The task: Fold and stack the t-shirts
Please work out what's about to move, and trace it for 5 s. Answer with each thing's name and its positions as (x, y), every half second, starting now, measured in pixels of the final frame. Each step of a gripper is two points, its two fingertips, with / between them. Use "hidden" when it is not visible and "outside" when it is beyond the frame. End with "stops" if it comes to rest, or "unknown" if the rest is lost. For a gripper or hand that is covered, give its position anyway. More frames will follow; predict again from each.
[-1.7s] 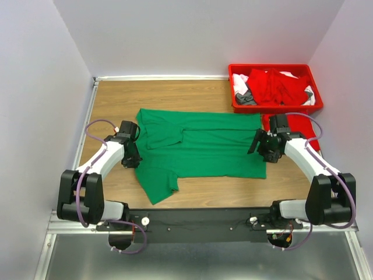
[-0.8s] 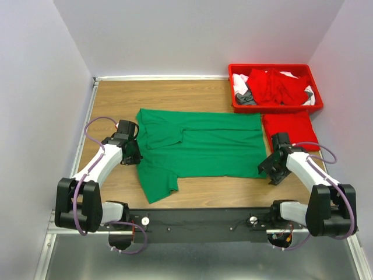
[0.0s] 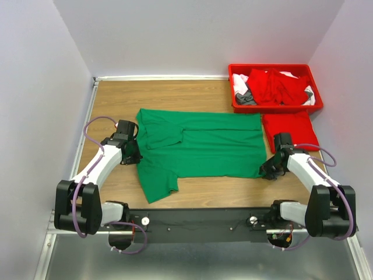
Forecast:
green t-shirt: (196, 149) (196, 150) (196, 146) (196, 141) (196, 138) stops
robot's left gripper: (138, 162)/(138, 162) (136, 166)/(136, 166) (134, 162)/(134, 162) (137, 158)/(137, 158) (137, 151)/(137, 151) (136, 148)/(136, 148) (136, 144)/(136, 144) (135, 144)/(138, 142) (118, 133)/(136, 125) (143, 169)/(159, 163) (146, 174)/(161, 169)
robot's right gripper: (260, 174)/(263, 177) (264, 174)/(264, 174) (269, 159)/(269, 159) (269, 144)/(269, 144) (265, 137)/(265, 137) (263, 137)/(263, 137) (262, 137)/(262, 137) (262, 138)/(262, 139) (249, 122)/(263, 127) (197, 157)/(206, 157) (183, 164)/(189, 164)

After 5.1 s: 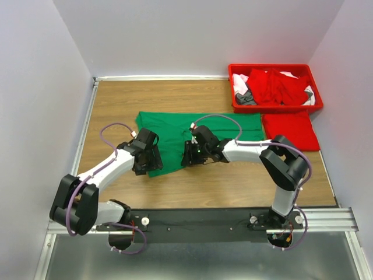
green t-shirt: (196, 136) (196, 136) (197, 135) (199, 134) (199, 134) (199, 134) (199, 134) (199, 134) (198, 133) (194, 135) (186, 135)
robot's left gripper: (146, 173)/(161, 168) (148, 174)/(158, 171) (153, 171)/(153, 171) (155, 141)/(155, 141) (152, 121)/(152, 121) (151, 116)/(152, 116) (144, 117)/(156, 114) (145, 140)/(148, 139) (143, 144)/(146, 143) (138, 144)/(141, 143) (117, 138)/(125, 133)
robot's right gripper: (181, 164)/(188, 163) (183, 163)/(183, 163) (183, 163)/(183, 163) (178, 138)/(178, 138) (182, 123)/(182, 123) (182, 119)/(183, 119) (181, 118)/(188, 118) (167, 122)/(173, 121) (161, 127)/(166, 126) (185, 104)/(190, 104) (218, 123)/(224, 123)

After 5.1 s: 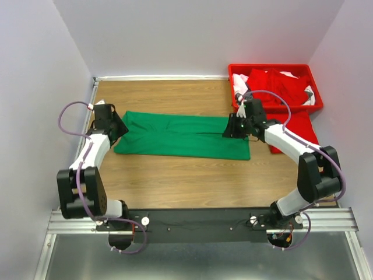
green t-shirt: (184, 135) (184, 135) (179, 139) (179, 145) (180, 147) (181, 146) (184, 141) (187, 139) stops
robot's left gripper: (117, 135)/(126, 129) (129, 146)/(136, 141) (125, 128)/(131, 124) (128, 114)/(138, 110) (138, 112)/(152, 106) (148, 129)/(161, 125) (161, 109)/(174, 107) (170, 106)/(184, 105) (163, 84)/(180, 83) (147, 151)/(163, 149) (148, 166)/(163, 163)
robot's right gripper: (223, 135)/(229, 136) (231, 148)/(240, 148) (223, 171)/(232, 171) (203, 185)/(217, 182) (214, 167)/(231, 159) (213, 175)/(229, 166) (196, 183)/(213, 176) (186, 185)/(204, 180) (207, 159)/(223, 159) (219, 175)/(228, 176) (215, 180)/(221, 181)

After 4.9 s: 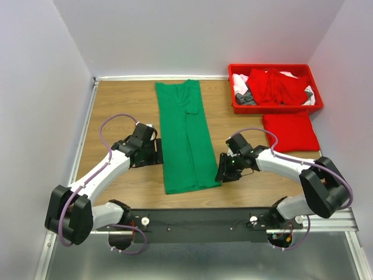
green t-shirt: (187, 139) (187, 139) (187, 139) (187, 139) (187, 139) (188, 135) (186, 123) stops
robot's left gripper: (148, 164)/(163, 162) (148, 174)/(164, 171) (154, 184)/(166, 182) (159, 190)/(170, 188) (169, 192)/(169, 192) (172, 176)/(172, 176) (164, 137)/(164, 137) (163, 127)/(163, 127) (162, 127)/(164, 127) (158, 120)/(168, 119) (177, 145)/(179, 145)
robot's right gripper: (216, 179)/(223, 181) (215, 183)/(217, 183) (216, 183)/(216, 183) (216, 183)/(216, 183) (216, 183)/(216, 183) (217, 171)/(217, 171) (207, 131)/(207, 131) (208, 122)/(208, 122) (208, 123)/(208, 123) (202, 117)/(211, 116) (192, 130)/(193, 130)

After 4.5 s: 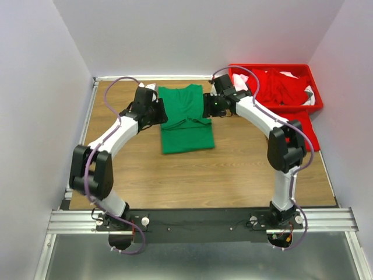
robot's left gripper: (158, 120)/(168, 119) (177, 145)/(179, 145) (178, 147)/(180, 147) (176, 153)/(178, 153) (175, 154)/(176, 154) (175, 158)/(177, 157) (174, 152)/(176, 152) (172, 155)/(173, 155) (168, 157)/(168, 157) (160, 145)/(160, 145) (163, 150)/(164, 150)
robot's right gripper: (202, 117)/(211, 116) (192, 130)/(193, 130) (190, 123)/(192, 122) (187, 107)/(190, 107) (175, 142)/(176, 142) (166, 130)/(167, 129) (184, 108)/(187, 108) (194, 146)/(196, 147) (201, 149)/(202, 150) (176, 157)/(177, 158) (188, 146)/(189, 147)

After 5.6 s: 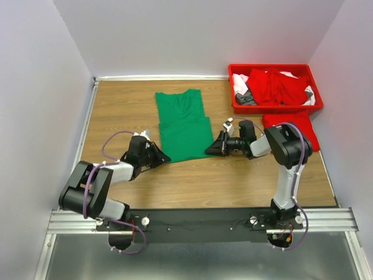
green t-shirt: (184, 126) (184, 126) (184, 126) (184, 125) (184, 125) (185, 127) (190, 142) (200, 165) (198, 155) (197, 151) (196, 149)
robot's left gripper: (169, 158)/(170, 158) (157, 151)/(172, 147) (159, 160)/(169, 159) (163, 157)/(167, 157) (166, 157)/(166, 157) (166, 157)/(166, 157) (174, 175)/(174, 175) (183, 198)/(183, 198) (174, 168)/(174, 168) (171, 151)/(171, 151) (169, 145)/(169, 145)
robot's right gripper: (205, 151)/(206, 152) (206, 140)/(219, 142) (211, 152)/(226, 151) (207, 152)/(222, 151) (209, 153)/(218, 153) (211, 155)/(212, 155) (223, 176)/(223, 176) (235, 185)/(235, 185) (226, 155)/(226, 155) (225, 136)/(225, 136) (220, 132)/(220, 132)

